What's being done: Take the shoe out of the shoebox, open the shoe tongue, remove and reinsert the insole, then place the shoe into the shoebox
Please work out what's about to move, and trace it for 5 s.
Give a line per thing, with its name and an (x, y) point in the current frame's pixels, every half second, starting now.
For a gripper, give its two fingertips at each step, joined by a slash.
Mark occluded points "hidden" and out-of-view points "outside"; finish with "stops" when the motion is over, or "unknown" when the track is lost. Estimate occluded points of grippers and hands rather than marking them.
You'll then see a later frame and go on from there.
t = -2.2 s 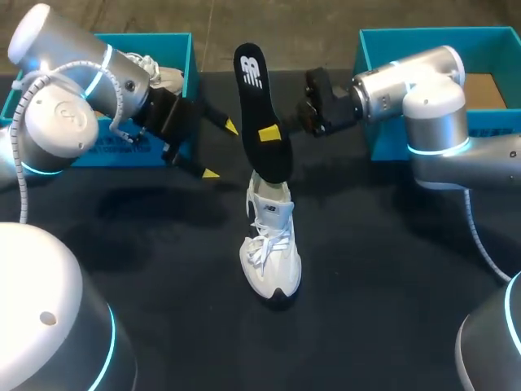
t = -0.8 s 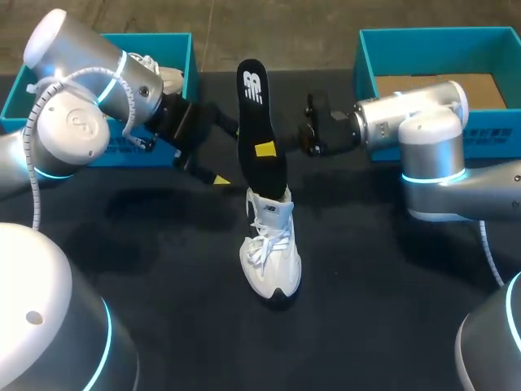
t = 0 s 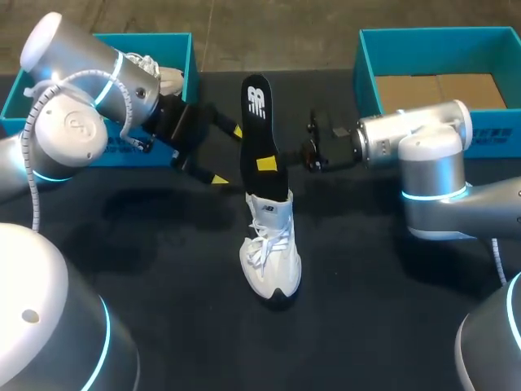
black insole: (264, 145) (264, 155) (267, 161) (267, 160) (267, 160) (267, 164) (267, 176) (268, 178) (268, 178) (268, 185) (267, 195)
robot's right gripper: (257, 165)/(257, 165) (258, 174)/(258, 174) (261, 182)/(261, 182) (260, 180)/(262, 174) (264, 167)/(265, 163) (265, 172)/(265, 171) (267, 188)/(267, 187) (267, 190)/(268, 188) (264, 179)/(265, 177) (265, 187)/(265, 187) (265, 198)/(265, 198)

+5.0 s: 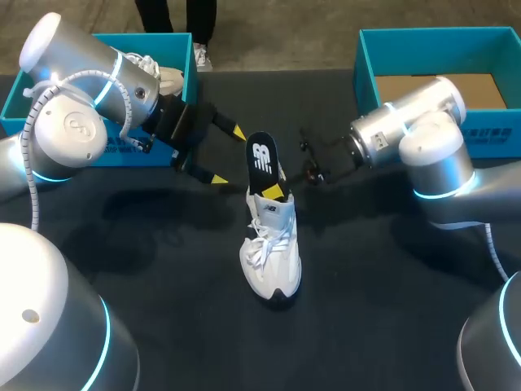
black insole: (267, 195) (269, 193) (269, 193) (269, 204) (269, 209) (269, 209) (269, 216) (269, 225) stops
robot's right gripper: (265, 198)/(265, 198) (263, 187)/(263, 184) (265, 175)/(265, 175) (264, 192)/(264, 192) (264, 190)/(265, 188) (264, 181)/(264, 179) (264, 191)/(265, 190) (264, 198)/(264, 198) (259, 188)/(261, 186) (259, 171)/(261, 168) (256, 166)/(256, 166)

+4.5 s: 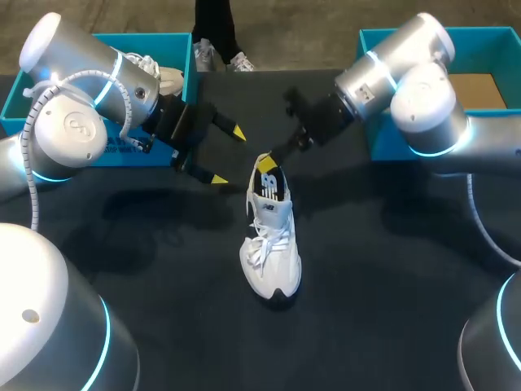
robot's left gripper: (241, 142)/(225, 180) (241, 142)/(225, 180) (241, 142)/(225, 180) (241, 142)/(225, 180) (241, 142)/(225, 180) (241, 142)/(225, 180) (239, 139)/(222, 176) (204, 116)/(187, 154) (176, 106)/(161, 144) (167, 94)/(154, 133) (167, 95)/(154, 134)
robot's right gripper: (259, 171)/(261, 168) (256, 166)/(256, 166) (254, 161)/(256, 155) (255, 150)/(257, 144) (270, 134)/(270, 134) (275, 134)/(275, 134) (274, 138)/(274, 138) (269, 155)/(269, 155) (260, 172)/(260, 172) (266, 186)/(266, 186) (270, 200)/(270, 200)

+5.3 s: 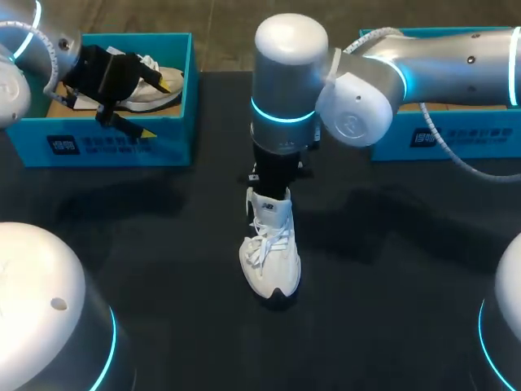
robot's right gripper: (271, 208)/(271, 208) (267, 194)/(267, 194) (268, 187)/(268, 187) (267, 189)/(267, 189) (264, 178)/(264, 178) (265, 193)/(265, 193) (266, 183)/(266, 183) (268, 202)/(268, 202) (265, 199)/(265, 199) (270, 204)/(270, 204) (255, 206)/(282, 204)

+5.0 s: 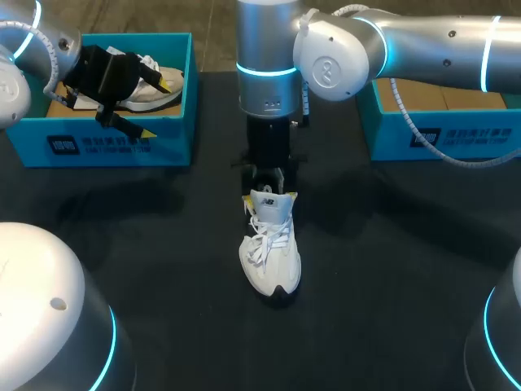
robot's right gripper: (255, 206)/(282, 204) (247, 205)/(289, 201) (238, 199)/(282, 196) (231, 208)/(279, 207) (247, 229)/(283, 229) (265, 210)/(280, 210) (262, 203)/(277, 202) (255, 210)/(271, 209) (260, 201)/(274, 200) (262, 200)/(277, 198) (267, 196)/(281, 194)

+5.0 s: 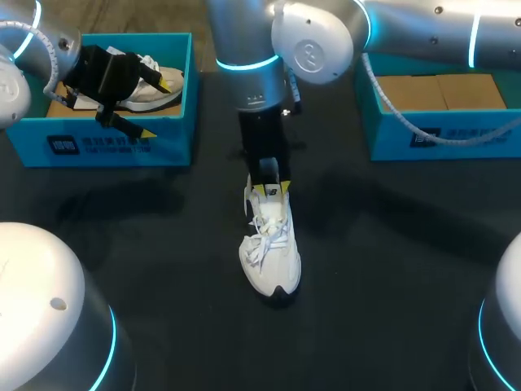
white sneaker: (269, 227) (269, 227) (269, 227) (269, 227) (269, 227) (269, 227) (269, 227) (263, 222) (258, 199) (268, 162) (272, 146)
black insole: (269, 228) (269, 228) (269, 228) (269, 228) (269, 228) (269, 228) (269, 228) (263, 223) (258, 200) (268, 164) (272, 149)
robot's right gripper: (267, 196)/(281, 194) (265, 172)/(283, 164) (254, 162)/(277, 136) (266, 174)/(273, 140) (273, 182)/(266, 150) (269, 182)/(268, 149) (264, 180)/(265, 156) (264, 175)/(265, 170) (260, 158)/(261, 153) (274, 117)/(274, 113) (273, 100)/(274, 95)

